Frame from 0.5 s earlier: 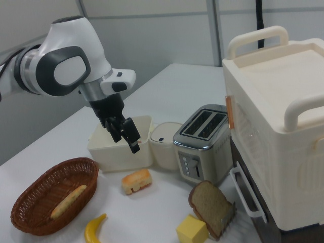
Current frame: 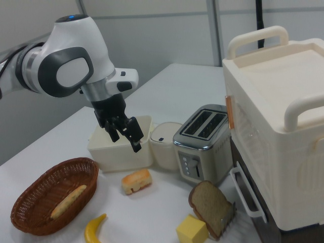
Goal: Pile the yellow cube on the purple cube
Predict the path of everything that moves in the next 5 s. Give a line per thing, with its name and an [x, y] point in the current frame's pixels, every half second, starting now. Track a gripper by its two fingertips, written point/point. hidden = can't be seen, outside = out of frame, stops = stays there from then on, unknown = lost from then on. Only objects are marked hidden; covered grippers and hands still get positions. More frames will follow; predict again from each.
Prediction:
yellow cube: [192, 231] [192, 231] [192, 231] [192, 231] [192, 231] [192, 231] [192, 231] [192, 231] [192, 229] [191, 221] [185, 206]
gripper: [138, 150]/[118, 141] [138, 150]/[118, 141] [147, 179]/[129, 165] [184, 221]/[165, 210] [195, 225]/[175, 215] [197, 226]/[178, 213] [197, 229]/[178, 214] [204, 236]/[183, 221] [203, 238]/[186, 227] [201, 235]/[188, 227] [184, 203]/[171, 197]

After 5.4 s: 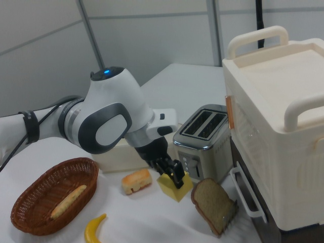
yellow cube: [175, 184] [210, 221] hidden hidden hidden hidden hidden hidden hidden hidden hidden
gripper: [180, 186]/[168, 179] [216, 227]/[204, 214] outside/[219, 240] outside outside outside outside outside outside [215, 232]/[196, 205] [162, 160]/[143, 147]

